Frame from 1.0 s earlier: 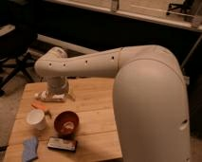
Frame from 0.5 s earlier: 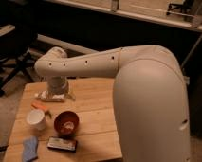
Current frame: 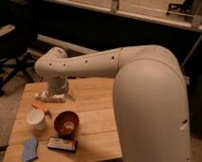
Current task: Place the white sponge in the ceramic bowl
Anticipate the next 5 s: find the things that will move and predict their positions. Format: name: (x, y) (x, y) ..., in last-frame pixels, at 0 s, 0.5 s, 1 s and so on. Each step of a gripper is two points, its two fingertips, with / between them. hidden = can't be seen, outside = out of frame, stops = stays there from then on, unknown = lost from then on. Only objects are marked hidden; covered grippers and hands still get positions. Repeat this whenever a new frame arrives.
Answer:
blue sponge: (30, 149) (30, 149) (30, 149) (30, 149) (30, 149) (30, 149) (30, 149) (30, 149) (28, 151) (20, 140) (31, 119)
robot's right gripper: (48, 99)/(73, 99) (48, 99)/(73, 99) (48, 99)/(73, 99) (35, 111)/(61, 106) (22, 130)/(48, 118) (15, 145)/(41, 127) (15, 150)/(40, 134) (15, 154)/(40, 139) (20, 155)/(32, 147) (18, 140)/(20, 139) (28, 113)/(30, 112)

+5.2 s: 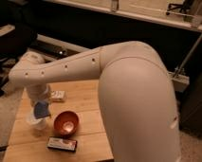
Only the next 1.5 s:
blue sponge: (41, 108) (53, 112) (65, 115) (65, 119)
robot's right gripper: (42, 104)/(44, 103) (68, 101)/(69, 101) (67, 109)/(70, 109) (59, 113)/(74, 111)

